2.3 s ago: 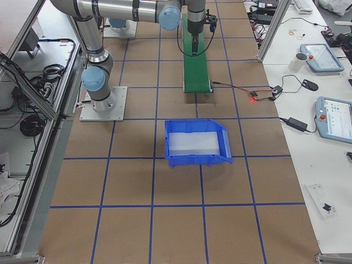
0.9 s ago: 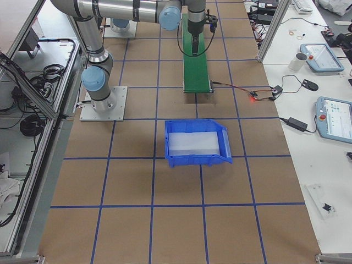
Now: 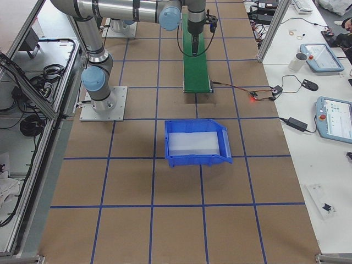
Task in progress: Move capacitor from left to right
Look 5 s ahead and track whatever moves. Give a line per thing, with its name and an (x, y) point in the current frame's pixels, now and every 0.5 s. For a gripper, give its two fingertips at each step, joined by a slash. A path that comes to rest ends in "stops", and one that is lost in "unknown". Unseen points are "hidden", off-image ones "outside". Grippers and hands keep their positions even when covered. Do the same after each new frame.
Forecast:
robot's left gripper: outside outside outside outside outside outside/(170, 1) outside/(166, 0) outside outside (168, 1)/(170, 5) (168, 1)/(170, 5)

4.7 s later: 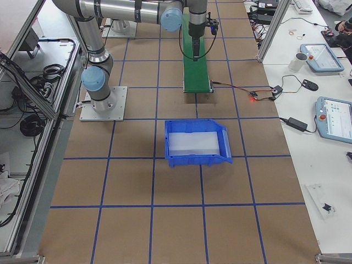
robot's left gripper: (168, 1)/(170, 5) (169, 1)/(170, 5) (169, 1)/(170, 4) (169, 2)/(170, 5) (169, 3)/(169, 5) outside/(168, 2) outside outside (184, 1)/(185, 3) (187, 10)/(188, 12) (190, 16)/(191, 18)

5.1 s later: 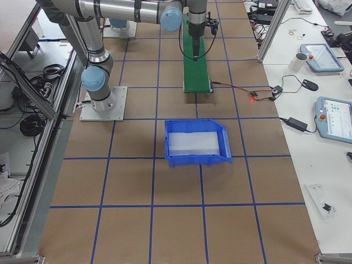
robot's left gripper: (191, 16)/(192, 18) (195, 17)/(195, 19) (195, 16)/(196, 19) (197, 9)/(199, 15) outside outside outside outside/(200, 0) outside/(199, 2) outside/(195, 2) outside/(192, 1)
robot's right gripper: (195, 52)/(195, 61) (195, 52)/(195, 61) (195, 52)/(195, 61) (195, 52)/(195, 61) (195, 51)/(196, 61) (195, 53)/(197, 63) (193, 64)/(195, 75) (194, 63)/(196, 76) stops

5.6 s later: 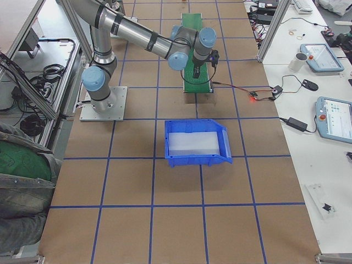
robot's right gripper: (195, 64)/(194, 77) (196, 64)/(195, 77) (196, 64)/(196, 77) (195, 64)/(196, 78) (198, 65)/(200, 78) (198, 66)/(200, 79) (197, 67)/(199, 80) (197, 70)/(199, 82) (197, 72)/(199, 82) (198, 77)/(198, 81) (203, 79)/(204, 84)

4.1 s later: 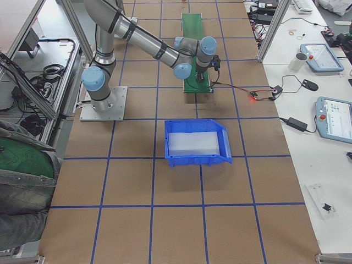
small dark capacitor: (200, 81) (202, 81) (206, 81) (205, 98) (202, 116) (198, 129) (197, 135) (196, 142) stops
robot's right gripper: (197, 72)/(199, 82) (198, 77)/(198, 81) (204, 79)/(205, 84) (205, 93)/(206, 97) (199, 115)/(200, 120) (193, 133)/(194, 138) (193, 140)/(194, 145) (196, 140)/(197, 146) (199, 136)/(201, 149) (202, 125)/(203, 139) (202, 99)/(202, 113)

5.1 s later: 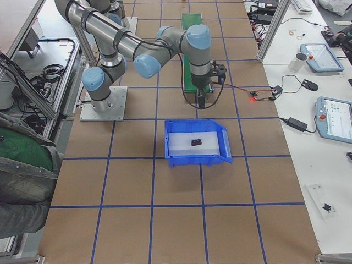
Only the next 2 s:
robot's right gripper: (202, 95)/(202, 110) (202, 65)/(201, 78) (199, 44)/(198, 56) (196, 40)/(196, 51) (196, 39)/(196, 50)

